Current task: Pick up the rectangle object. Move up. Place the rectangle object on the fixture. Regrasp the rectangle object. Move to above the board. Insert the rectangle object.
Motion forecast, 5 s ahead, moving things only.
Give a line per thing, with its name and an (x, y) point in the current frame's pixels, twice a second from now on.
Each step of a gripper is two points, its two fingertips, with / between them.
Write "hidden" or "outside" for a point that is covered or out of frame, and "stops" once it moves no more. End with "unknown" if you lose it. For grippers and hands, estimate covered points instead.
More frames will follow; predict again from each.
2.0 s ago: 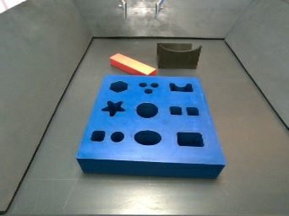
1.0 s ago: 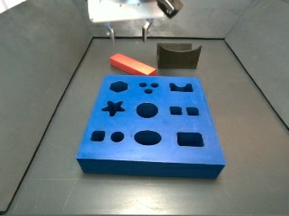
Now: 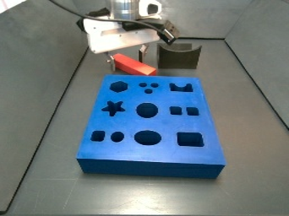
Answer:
red rectangular block: (133, 66) (130, 66) (130, 63) (130, 61) (130, 52) (130, 40) (129, 25) (131, 10) (143, 4) (157, 4) (165, 3)
gripper: (141, 64)/(117, 70) (134, 67)/(124, 70) (134, 65)/(123, 68) (135, 64)/(124, 67) (134, 52)/(122, 55) (134, 40)/(122, 43) (134, 25)/(121, 28) (134, 8)/(120, 10) (149, 2)/(134, 4) (166, 2)/(150, 4) (171, 5)/(157, 7)

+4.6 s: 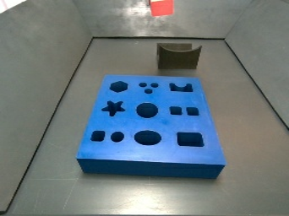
red rectangular block: (161, 4) (165, 3) (170, 1) (175, 2) (181, 5) (181, 22) (181, 39) (180, 46) stops
gripper: (168, 3)/(152, 5) (172, 5)/(158, 6) (178, 5)/(164, 6) (184, 5)/(170, 6) (190, 8)/(176, 9) (186, 30)/(174, 30) (186, 49)/(174, 49) (194, 51)/(167, 51) (198, 34)/(170, 34) (204, 14)/(174, 13) outside

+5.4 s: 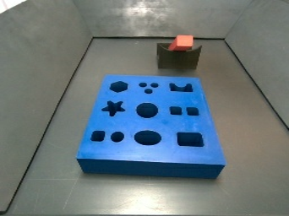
red rectangular block: (180, 46) (180, 46) (180, 46) (180, 46) (180, 46) (180, 46) (180, 46) (180, 46) (180, 40) (180, 19) (175, 6)
gripper: outside outside outside outside outside outside (201, 20)/(170, 20) (198, 41)/(169, 41) (188, 50)/(176, 50) (191, 18)/(179, 17) (188, 6)/(175, 4)

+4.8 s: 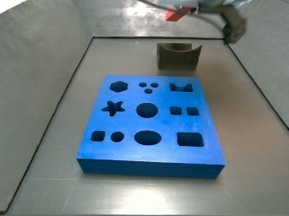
red rectangular block: (180, 7) (168, 4) (149, 2) (135, 2) (149, 5) (174, 12) (196, 25) (210, 45) (214, 67) (210, 73) (204, 85)
gripper: (190, 13)/(178, 12) outside outside outside outside outside outside (231, 21)/(198, 24) (231, 59)/(199, 62) (228, 66)/(195, 67) (221, 80)/(190, 80)

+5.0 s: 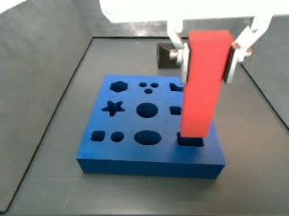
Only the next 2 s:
red rectangular block: (204, 85) (203, 90) (201, 95) (199, 103) (195, 122)
gripper: (221, 80)/(190, 80) (215, 89)/(185, 90) (222, 96)/(192, 97) (218, 94)/(189, 95) (208, 120)/(183, 121)

